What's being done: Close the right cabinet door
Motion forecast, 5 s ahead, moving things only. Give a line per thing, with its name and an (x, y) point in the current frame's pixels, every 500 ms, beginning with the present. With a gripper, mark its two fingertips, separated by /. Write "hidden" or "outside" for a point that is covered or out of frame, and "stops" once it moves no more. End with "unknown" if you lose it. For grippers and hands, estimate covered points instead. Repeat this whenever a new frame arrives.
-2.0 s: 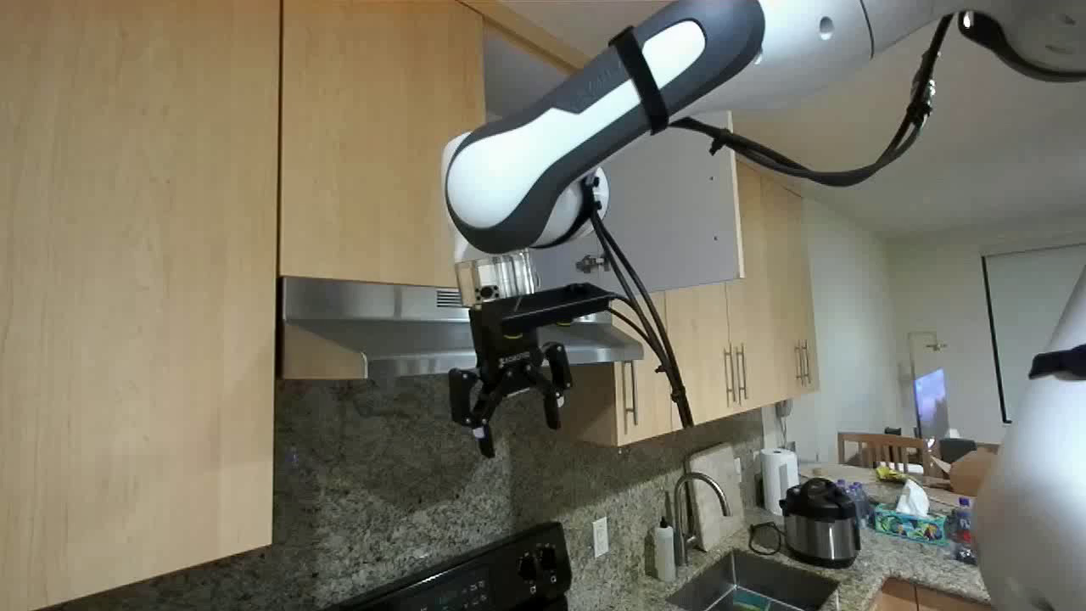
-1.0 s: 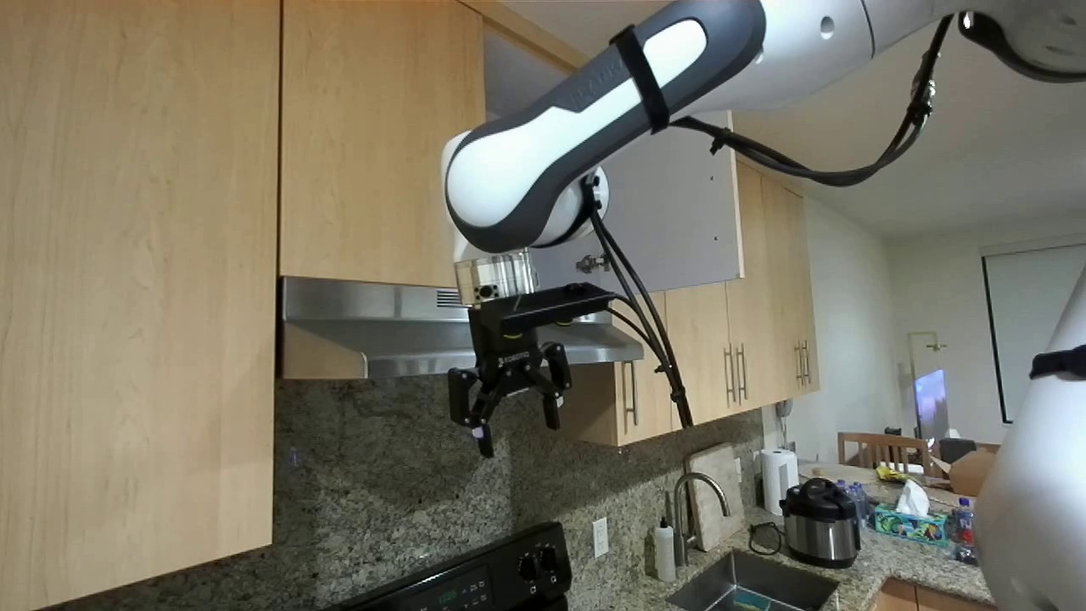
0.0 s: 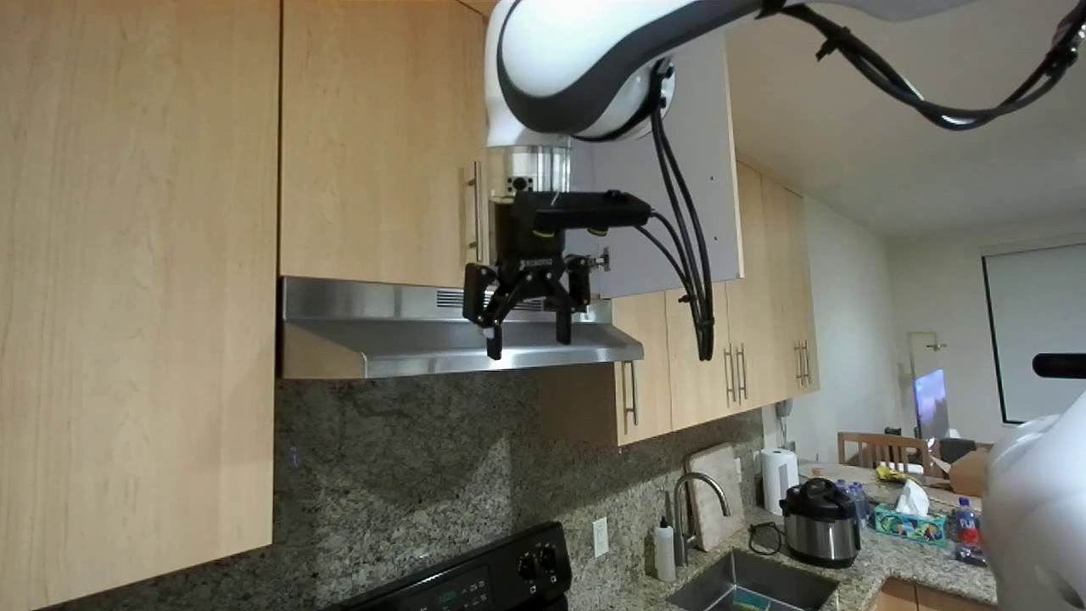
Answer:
gripper: (561, 343)/(498, 357) (588, 256)/(526, 253) (604, 232)/(543, 227) (608, 191)/(550, 184) (648, 137)/(594, 124) (676, 126)/(625, 108) (686, 129)/(636, 113) (735, 138)/(686, 127) (744, 153)/(697, 147) (744, 159)/(698, 153) (752, 174)/(706, 169)

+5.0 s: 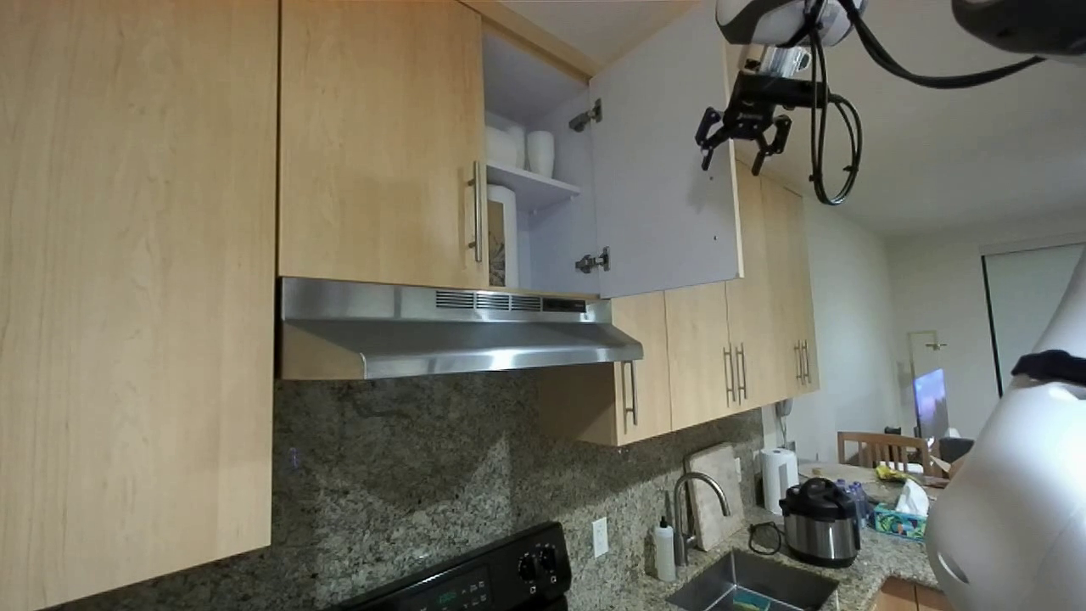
wooden cabinet door: (660, 165) (660, 165) (660, 165) (660, 165) (660, 165) (660, 164) (658, 162) (653, 158) (646, 155) (640, 153) (628, 149)
gripper: (752, 174)/(706, 169) (762, 179)/(717, 178) (762, 185)/(720, 183) (752, 188)/(713, 186) (738, 185)/(700, 181) (736, 185)/(699, 181) (724, 184)/(687, 178) (712, 180)/(677, 173) (698, 177)/(663, 169) (686, 176)/(651, 167) (659, 173)/(626, 165)

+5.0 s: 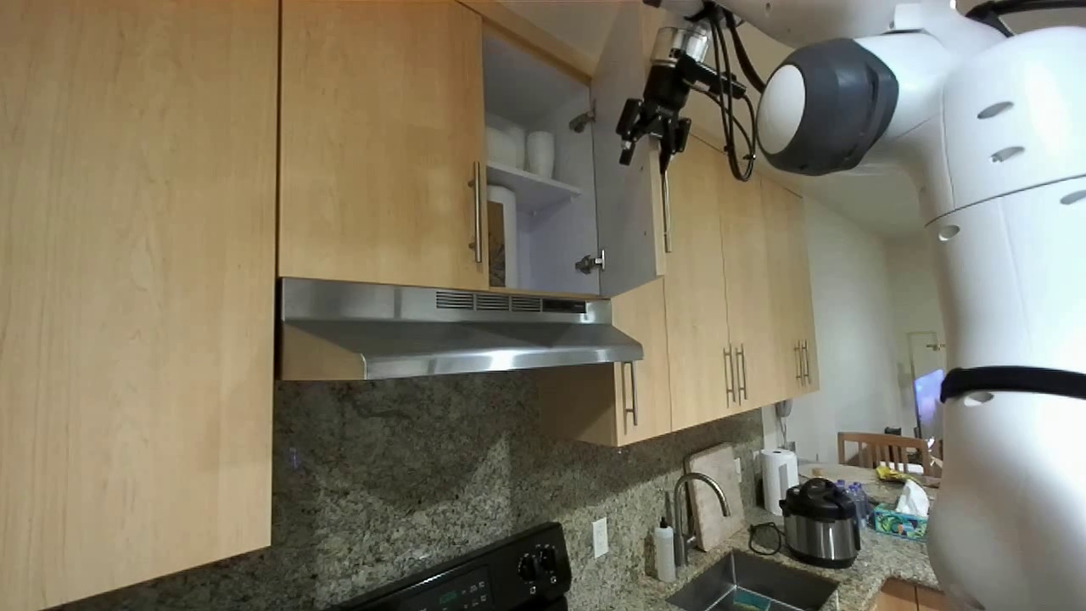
wooden cabinet door: (628, 149) (612, 148) (610, 148) (609, 148) (609, 148) (609, 148) (605, 148) (600, 148) (596, 148) (589, 149) (580, 151)
gripper: (659, 173)/(626, 165) (633, 173)/(602, 166) (626, 166)/(600, 161) (644, 127)/(619, 120) (677, 115)/(651, 102) (675, 147)/(644, 130) (646, 152)/(616, 127) (637, 154)/(607, 129) (631, 177)/(599, 154) (620, 186)/(588, 163) (606, 200)/(573, 181)

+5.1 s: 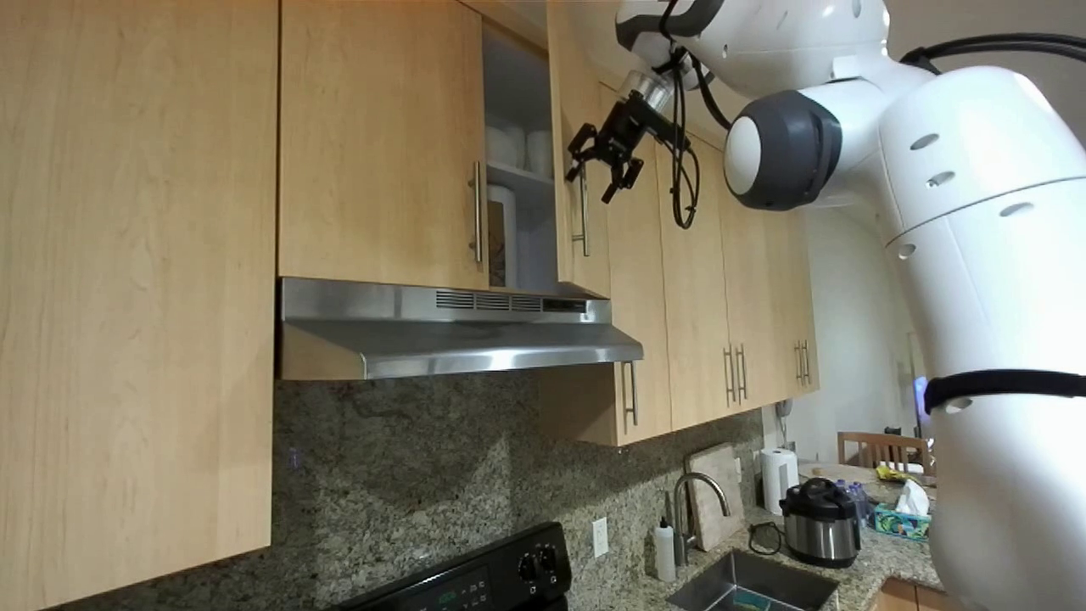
wooden cabinet door: (579, 151) (571, 155) (565, 158) (560, 162) (555, 166) (550, 170) stops
gripper: (604, 202)/(570, 182) (582, 200)/(549, 179) (569, 198)/(536, 179) (563, 200)/(529, 183) (556, 204)/(522, 188) (555, 207)/(521, 192) (564, 204)/(530, 189) (599, 203)/(563, 188) (650, 219)/(613, 214) (668, 235)/(632, 238) (669, 235)/(633, 238)

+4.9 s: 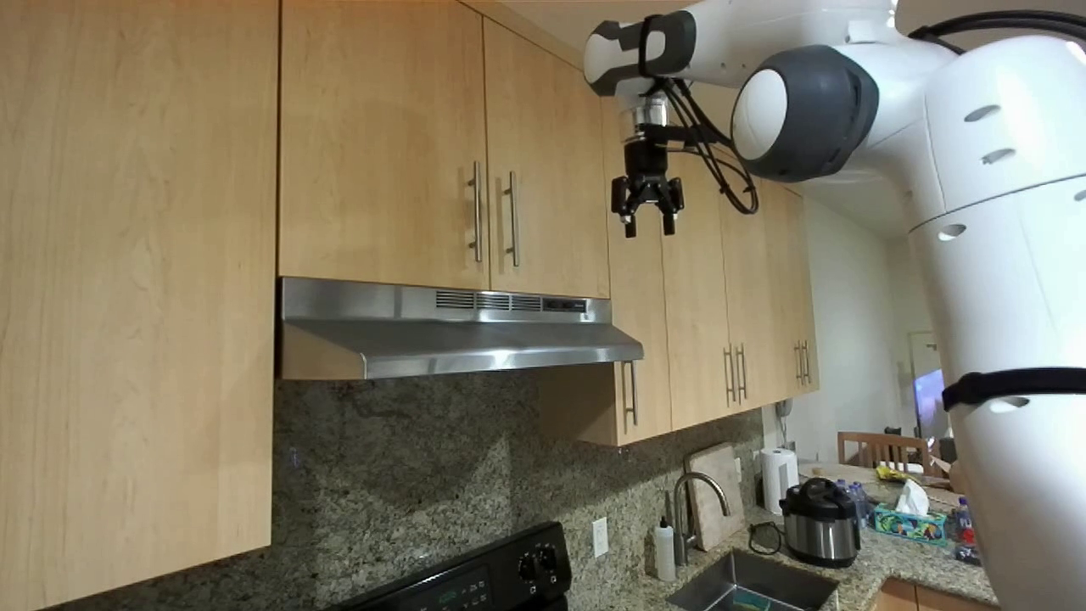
gripper: (669, 235)/(633, 238) (676, 239)/(639, 242) (696, 249)/(662, 253) (709, 264)/(679, 272) (709, 267)/(680, 275) (686, 306)/(658, 313) (673, 316)/(643, 316) (672, 321)/(642, 322) (674, 351)/(645, 354) (678, 404)/(650, 412) (686, 433)/(662, 451)

